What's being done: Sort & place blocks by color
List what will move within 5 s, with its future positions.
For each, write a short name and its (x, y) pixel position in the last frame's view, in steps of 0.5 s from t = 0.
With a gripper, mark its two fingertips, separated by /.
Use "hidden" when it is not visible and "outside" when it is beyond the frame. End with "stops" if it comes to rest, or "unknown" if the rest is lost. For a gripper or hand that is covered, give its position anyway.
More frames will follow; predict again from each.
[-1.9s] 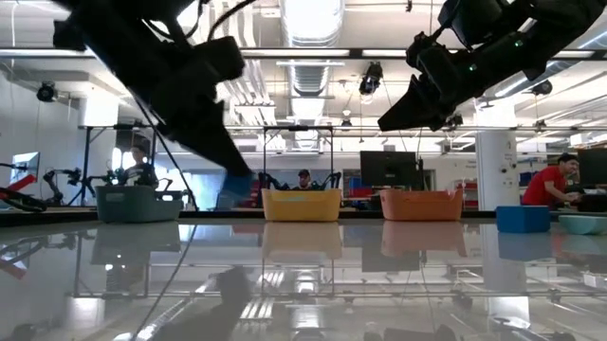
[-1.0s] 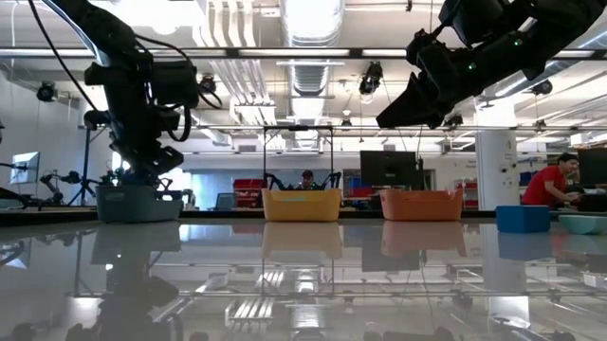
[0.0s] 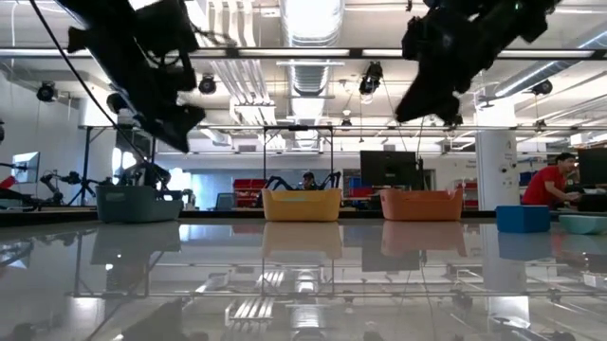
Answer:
light teal rounded block: (584, 224) (584, 224) (584, 224) (579, 210) (571, 187) (563, 164) hidden hidden hidden hidden hidden
robot's left gripper: (174, 146)/(181, 149) (207, 116)/(213, 115) (212, 110)/(217, 109) (211, 110)/(217, 109) (210, 112)/(216, 111) (219, 106)/(225, 103) (231, 108)/(238, 105) (240, 67)/(246, 65) (225, 57)/(231, 55) stops
robot's right gripper: (394, 113)/(395, 118) (537, 156)/(539, 158) (572, 171)/(594, 177) (597, 229)/outside (593, 246)/(601, 242) (605, 184)/outside (435, 118)/(438, 123) (326, 137)/(332, 137) (312, 168)/(318, 170) (298, 179)/(307, 182) (316, 126)/(325, 134)

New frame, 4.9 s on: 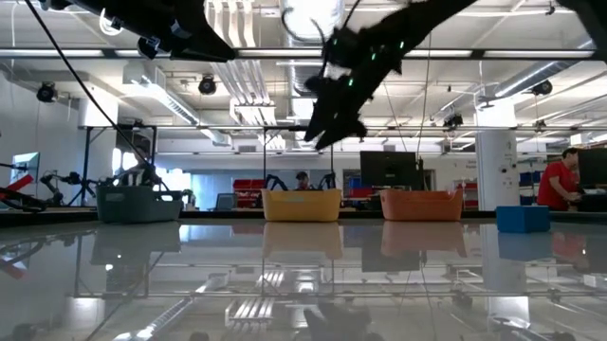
blue block: (523, 219) (523, 219) (523, 219) (518, 219) (407, 165) (318, 111) (292, 81) (266, 52) (255, 42) (244, 82) hidden
robot's left gripper: (226, 57)/(232, 55) (228, 60)/(233, 58) (227, 59)/(232, 58) (227, 59)/(232, 58) (227, 59)/(232, 57) (243, 42)/(244, 36) (246, 49)/(244, 32) (248, 71)/(249, 58) (261, 65)/(265, 53) (249, 91)/(254, 87) (147, 174)/(158, 177)
robot's right gripper: (307, 142)/(317, 149) (417, 115)/(432, 129) (564, 177)/(513, 179) (547, 220)/(503, 214) (467, 222)/(454, 218) (279, 23)/(279, 34) (251, 37)/(253, 48) (254, 29)/(257, 40) (254, 30)/(256, 41) (257, 39)/(265, 62) (322, 86)/(339, 93)

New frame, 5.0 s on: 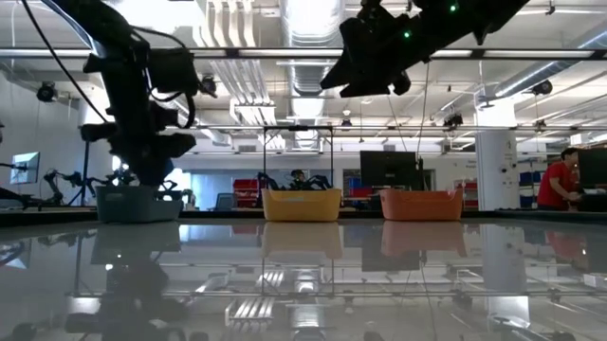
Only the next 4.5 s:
robot's left gripper: (147, 174)/(158, 177) (131, 176)/(152, 182) (149, 133)/(145, 131) (158, 94)/(156, 92) (147, 87)/(146, 87) (147, 90)/(147, 89) (147, 92)/(147, 92) (148, 97)/(148, 97) (148, 105)/(148, 105) (148, 114)/(148, 114)
robot's right gripper: (322, 86)/(339, 93) (327, 102)/(342, 104) (398, 127)/(397, 125) (452, 90)/(446, 91) (477, 53)/(471, 56) (474, 64)/(468, 71) stops

